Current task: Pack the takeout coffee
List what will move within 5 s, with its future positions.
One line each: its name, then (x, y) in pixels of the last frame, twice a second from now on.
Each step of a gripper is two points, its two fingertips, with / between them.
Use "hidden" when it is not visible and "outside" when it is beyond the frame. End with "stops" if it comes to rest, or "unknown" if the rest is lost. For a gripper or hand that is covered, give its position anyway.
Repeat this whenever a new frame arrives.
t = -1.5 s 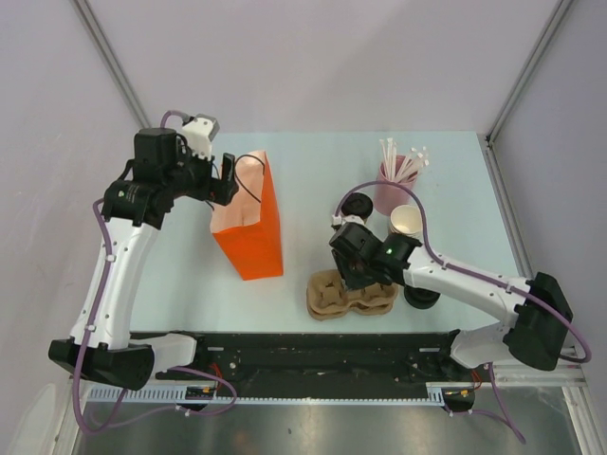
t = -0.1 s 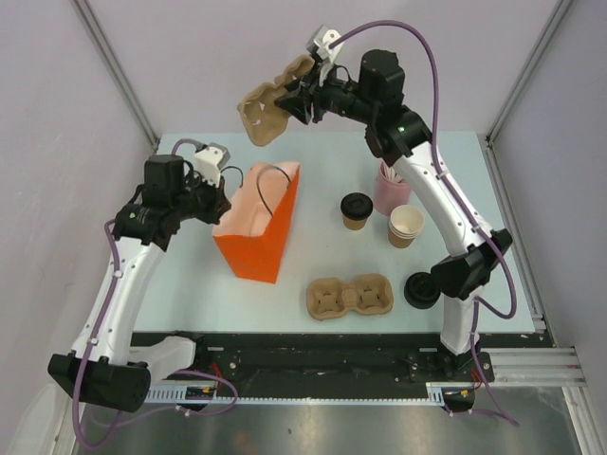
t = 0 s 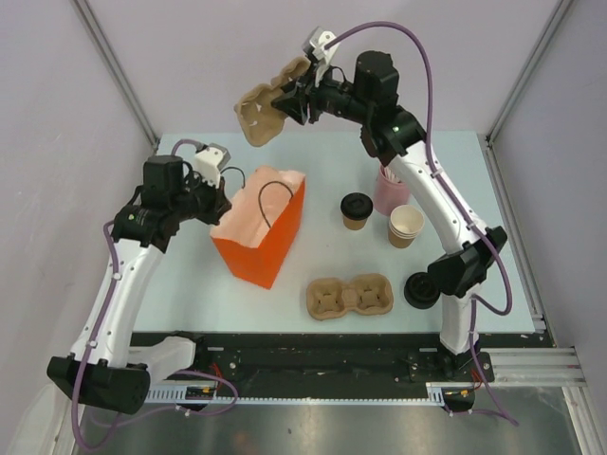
orange paper bag: (260, 227) (261, 233) (262, 239) (263, 245) (264, 246) (266, 248) (268, 249) (269, 251) (270, 252) (272, 253) (275, 257)
brown pulp cup carrier: (272, 101) (265, 143) (258, 184) (252, 222) (257, 231) (263, 240) hidden hidden hidden hidden hidden
robot's right gripper: (272, 101)/(279, 90) (263, 147)/(271, 137) (260, 198)/(264, 186) (257, 213)/(262, 202) (268, 225)/(274, 215) (274, 242)/(279, 231) (281, 255)/(287, 246) (281, 262)/(286, 254) (288, 269)/(292, 262) (285, 272)/(294, 259) (273, 269)/(292, 243)

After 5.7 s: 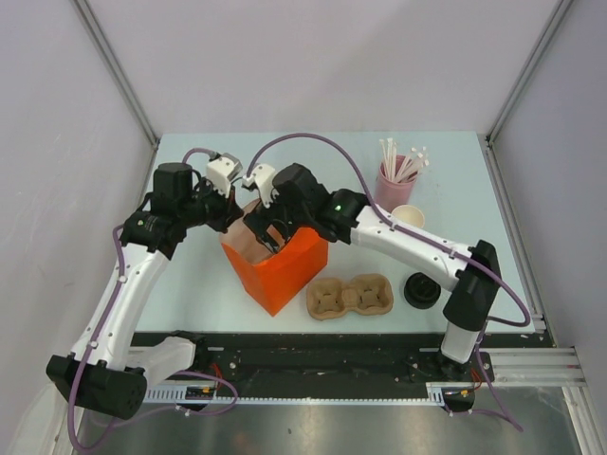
orange paper bag: (275, 257) (274, 252) (275, 247) (271, 239) (261, 232) (251, 225) (258, 225) (267, 227) stops
brown pulp cup carrier: hidden hidden hidden hidden hidden (247, 238) (257, 239) (268, 240) stops
coffee cup with black lid: hidden (356, 210) (356, 210) (356, 210) (356, 210) (356, 210) (356, 210) (358, 208) (358, 204) (348, 167) (314, 149)
robot's left gripper: (243, 212)/(243, 212) (242, 214)/(242, 214) (242, 213)/(242, 213) (234, 211)/(234, 211) (225, 192)/(225, 192) (229, 203)/(229, 203) (237, 203)/(237, 203) (243, 199)/(243, 199) (241, 204)/(245, 202) (226, 203)/(247, 197) (210, 192)/(236, 191)
robot's right gripper: (259, 238)/(280, 211) (261, 219)/(284, 191) (280, 167)/(310, 143) (351, 192)/(369, 178) (343, 208)/(353, 196) (345, 210)/(351, 203) (348, 207)/(349, 206) (350, 208)/(351, 207) (351, 206)/(351, 205) (343, 171)/(343, 170) (314, 142)/(315, 141)

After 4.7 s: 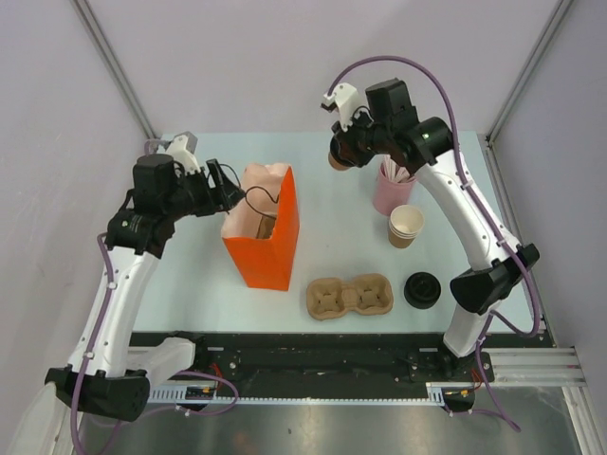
orange paper bag: (263, 227) (263, 227) (263, 227) (265, 231) (268, 234) (271, 238) (274, 237) stops
coffee cup with black lid: (344, 153) (297, 147) (262, 153) (259, 179) (262, 202) (264, 226) hidden hidden hidden hidden hidden
robot's left gripper: (220, 196)/(243, 192) (210, 192)/(236, 193) (220, 205)/(236, 206) (234, 210)/(235, 210) (238, 210)/(238, 210) (243, 211)/(243, 211) (242, 212)/(242, 212) (240, 214)/(240, 214) stops
robot's right gripper: (340, 153)/(341, 153) (297, 151)/(298, 150) (264, 161)/(264, 160) (260, 193)/(260, 192) (266, 215)/(266, 214) (262, 230)/(262, 230) (269, 246)/(269, 245) (273, 253)/(273, 252) (276, 253)/(276, 252) (273, 254)/(273, 254) (273, 259)/(274, 259)

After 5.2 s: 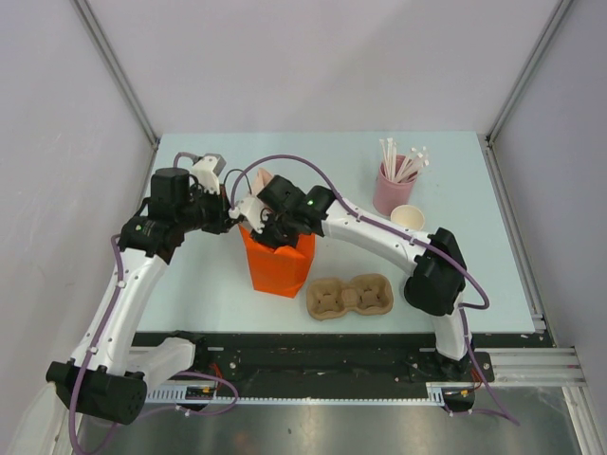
robot's left gripper: (241, 217)/(241, 217) (241, 217)/(241, 217) (242, 217)/(242, 217) (243, 215)/(243, 215) (245, 213)/(245, 213) (246, 213)/(246, 213) (251, 214)/(251, 214) (254, 215)/(254, 215) stops
robot's right gripper: (272, 260)/(273, 260) (272, 261)/(272, 260) (272, 261)/(272, 261) (272, 262)/(275, 254) (275, 259)/(280, 245) (275, 256)/(281, 241) (273, 249)/(280, 234) (271, 239)/(279, 223) (267, 229)/(276, 211) (271, 220)/(280, 201) (274, 206)/(286, 185)

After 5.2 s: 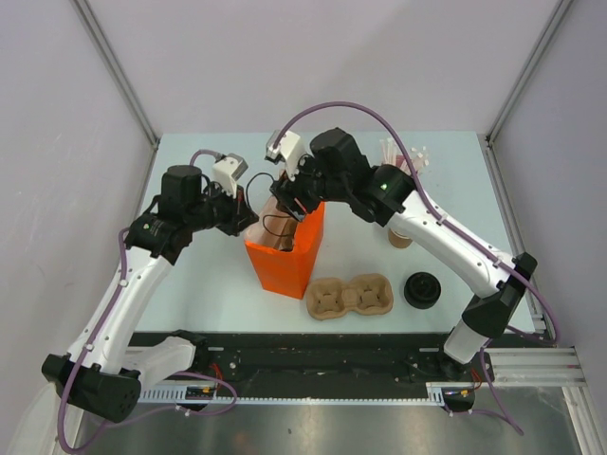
robot's left gripper: (258, 217)/(258, 217) (259, 217)/(259, 217) (259, 217)/(259, 217) (259, 217)/(259, 217) (259, 217)/(259, 217) (259, 217)/(259, 217) (258, 218)/(262, 220) (255, 217)/(266, 223) (254, 215)/(269, 224) (251, 210)/(272, 223) (244, 197)/(270, 213)
robot's right gripper: (278, 206)/(290, 185) (278, 203)/(291, 182) (280, 201)/(293, 179) (284, 198)/(298, 176) (290, 197)/(305, 175) (295, 196)/(310, 173) (304, 195)/(320, 171) (326, 183)/(346, 163) (388, 160)/(412, 153) (404, 156)/(417, 153) (381, 146)/(393, 142)

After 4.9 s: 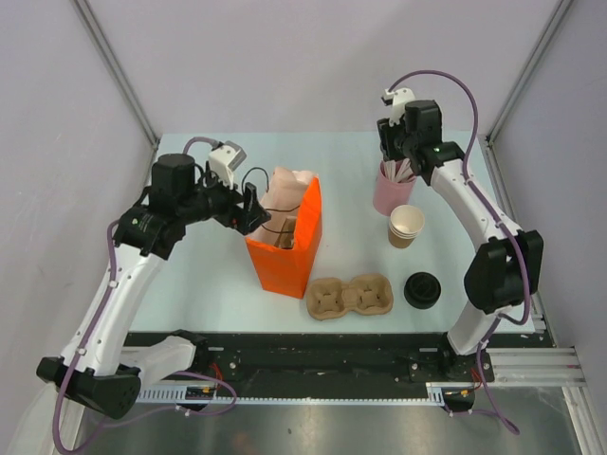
white wrapped straw: (386, 168) (386, 168) (387, 167) (392, 162) (387, 154) (340, 162) (294, 170) (282, 195) (282, 220) (282, 238) (282, 238)
robot's left gripper: (245, 199)/(270, 214) (232, 182)/(261, 198) (208, 176)/(241, 188) (206, 180)/(240, 191) (207, 181)/(240, 192) (206, 182)/(239, 193) (204, 181)/(238, 193) (204, 182)/(238, 193) (204, 181)/(238, 193) (189, 163)/(226, 177) (161, 186)/(197, 186)
robot's right gripper: (383, 147)/(395, 143) (377, 151)/(386, 147) (382, 149)/(382, 149) (394, 131)/(394, 131) (392, 113)/(392, 113) (326, 124)/(326, 124) (284, 136)/(284, 136) (280, 167)/(289, 154) (308, 151)/(335, 129) (439, 149)/(477, 152) (460, 187)/(496, 201)

